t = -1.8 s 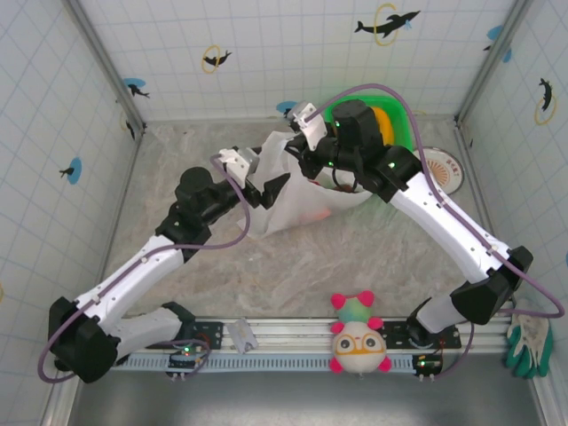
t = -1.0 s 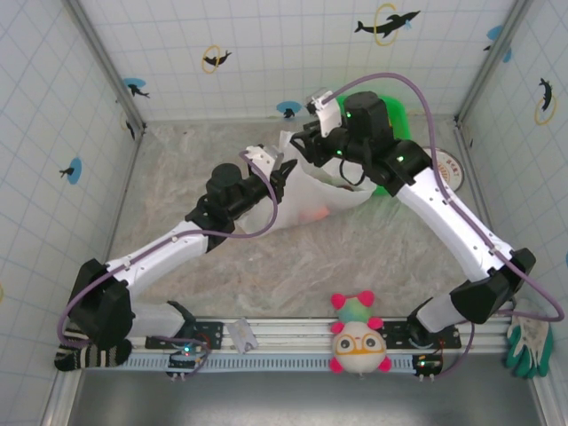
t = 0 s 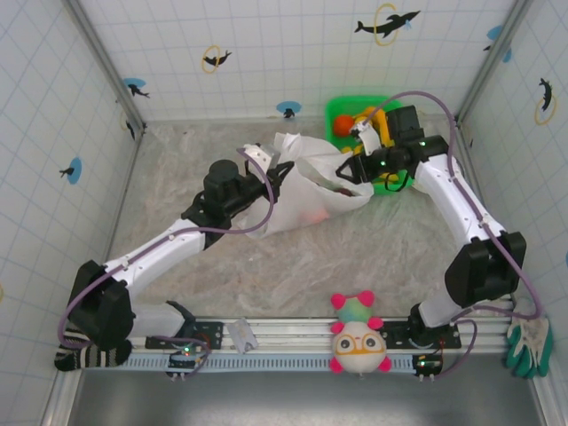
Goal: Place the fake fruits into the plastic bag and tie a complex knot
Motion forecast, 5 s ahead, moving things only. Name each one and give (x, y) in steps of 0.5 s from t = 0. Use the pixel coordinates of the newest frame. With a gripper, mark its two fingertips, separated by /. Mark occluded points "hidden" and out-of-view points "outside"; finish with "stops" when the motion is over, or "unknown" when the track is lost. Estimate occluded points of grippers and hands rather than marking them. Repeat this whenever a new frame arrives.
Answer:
white plastic bag: (304, 187) (298, 181) (294, 176) (298, 178) (290, 190) (295, 192) (296, 193) (294, 193) stops
dark red fake fruit: (342, 194) (321, 184) (304, 177) hidden (305, 198) stops
robot's left gripper: (292, 164)/(293, 164) (284, 160)/(284, 161) (255, 136)/(255, 136) (249, 130)/(250, 131) (263, 151)/(263, 152) (269, 162)/(269, 162) (270, 171)/(270, 172) (273, 168)/(271, 181) (235, 154)/(251, 179) (262, 165)/(274, 177) (270, 170)/(271, 170)
robot's right gripper: (337, 173)/(351, 166) (335, 154)/(340, 151) (351, 118)/(353, 117) (364, 93)/(367, 92) (369, 120)/(395, 109) (300, 153)/(312, 111) (273, 162)/(272, 132) (262, 154)/(262, 153) (267, 138)/(267, 138) (265, 139)/(265, 138) (276, 141)/(285, 116)

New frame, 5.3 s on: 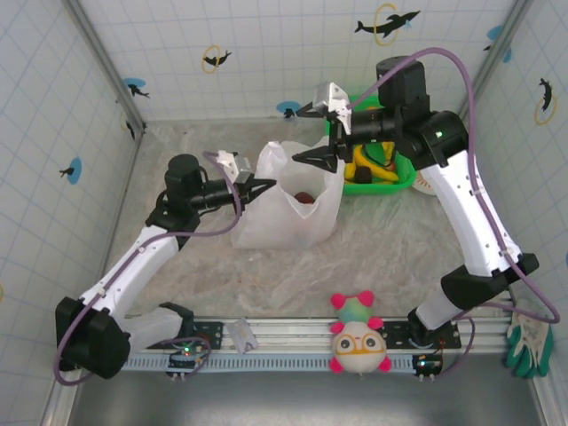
robot's left gripper: (275, 182)/(275, 182) (279, 193)/(279, 193) (279, 193)/(279, 194) (271, 175)/(277, 198) (279, 149)/(289, 172) (287, 158)/(287, 158) (287, 171)/(289, 174) (287, 186)/(288, 186) (276, 181)/(276, 182) stops
robot's right gripper: (295, 157)/(299, 117) (277, 167)/(276, 144) (270, 154)/(270, 153) (271, 148)/(271, 148) (267, 150)/(267, 150) (267, 146)/(268, 146) (270, 146)/(270, 146) (271, 139)/(273, 133) (358, 132)/(381, 99) (349, 143)/(363, 115) (340, 136)/(342, 131)

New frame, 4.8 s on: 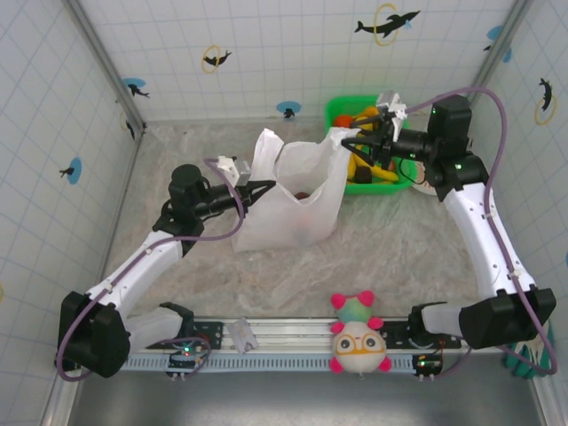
robot's left gripper: (274, 183)/(274, 183) (266, 177)/(266, 177) (254, 159)/(255, 160) (255, 153)/(262, 168) (221, 138)/(238, 168) (321, 133)/(329, 157) (328, 123)/(337, 148) (336, 130)/(340, 143) (339, 138)/(339, 138) (336, 145)/(336, 145) (332, 145)/(332, 145)
robot's right gripper: (343, 143)/(350, 127) (338, 127)/(338, 126) (357, 111)/(357, 110) (345, 129)/(345, 129) (344, 129)/(345, 128) (342, 130)/(342, 130) (342, 133)/(342, 132) (339, 135)/(340, 135) (363, 153)/(383, 125) (330, 169)/(341, 135) (319, 163)/(320, 158)

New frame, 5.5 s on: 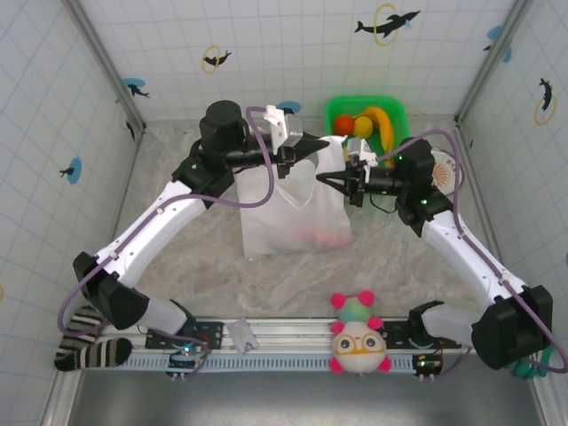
robot's left gripper: (328, 143)/(328, 144) (327, 147)/(327, 148) (318, 117)/(326, 148) (336, 133)/(340, 151) (337, 138)/(337, 138) (332, 138)/(332, 139) (333, 141)/(333, 142) (332, 140)/(332, 140) (320, 129)/(325, 149) (232, 131)/(251, 159) (251, 149)/(264, 166)
robot's right gripper: (317, 177)/(318, 175) (319, 183)/(319, 182) (319, 188)/(319, 188) (318, 188)/(319, 188) (318, 192)/(320, 184) (329, 202)/(340, 175) (313, 183)/(318, 151) (313, 191)/(315, 180) (315, 186)/(315, 186) stops

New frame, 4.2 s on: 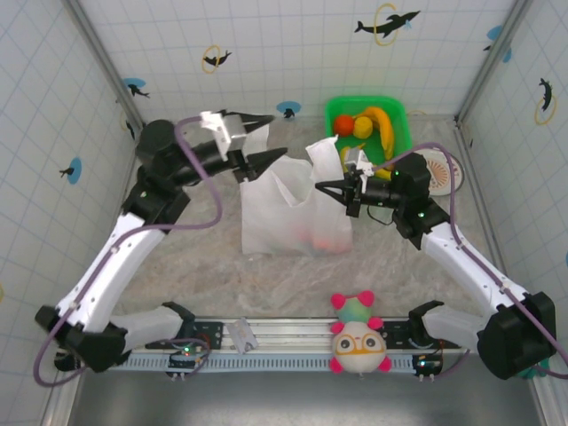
white plastic bag: (294, 200) (295, 200) (295, 200) (298, 207) (300, 211) stops
robot's left gripper: (277, 121)/(288, 150) (235, 146)/(253, 168) (259, 149)/(267, 161) (270, 167)/(270, 168) (282, 196)/(282, 197) (301, 197)/(301, 197) (307, 197)/(307, 197) (307, 196)/(307, 197) (307, 194)/(307, 195) (306, 193)/(306, 193) (304, 189)/(305, 189)
robot's right gripper: (316, 185)/(316, 185) (317, 185)/(317, 185) (317, 185)/(317, 185) (323, 188)/(323, 187) (325, 185)/(325, 185) (324, 188)/(324, 187) (322, 196)/(324, 192) (325, 204)/(330, 184) (319, 194)/(325, 172) (319, 188)/(322, 176) (318, 188)/(321, 177)

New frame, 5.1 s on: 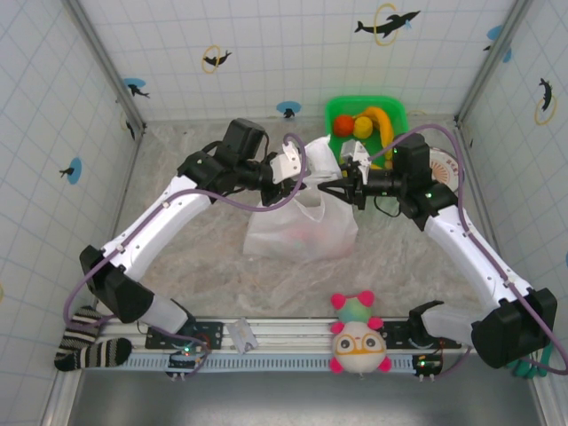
robot's left gripper: (304, 187)/(304, 188) (304, 189)/(304, 189) (303, 187)/(304, 187) (305, 183)/(305, 183) (310, 183)/(310, 184) (310, 182)/(310, 184) (306, 168)/(310, 191) (317, 166)/(318, 192) (322, 172)/(322, 186) (320, 178)/(320, 179) (319, 177)/(319, 177)
robot's right gripper: (318, 187)/(321, 177) (318, 187)/(321, 176) (319, 181)/(319, 180) (314, 190)/(318, 176) (315, 190)/(319, 176) (317, 184)/(318, 181) (317, 183)/(318, 182) (316, 184)/(316, 184) (315, 185)/(316, 184) (316, 190)/(317, 184) (328, 196)/(338, 167)

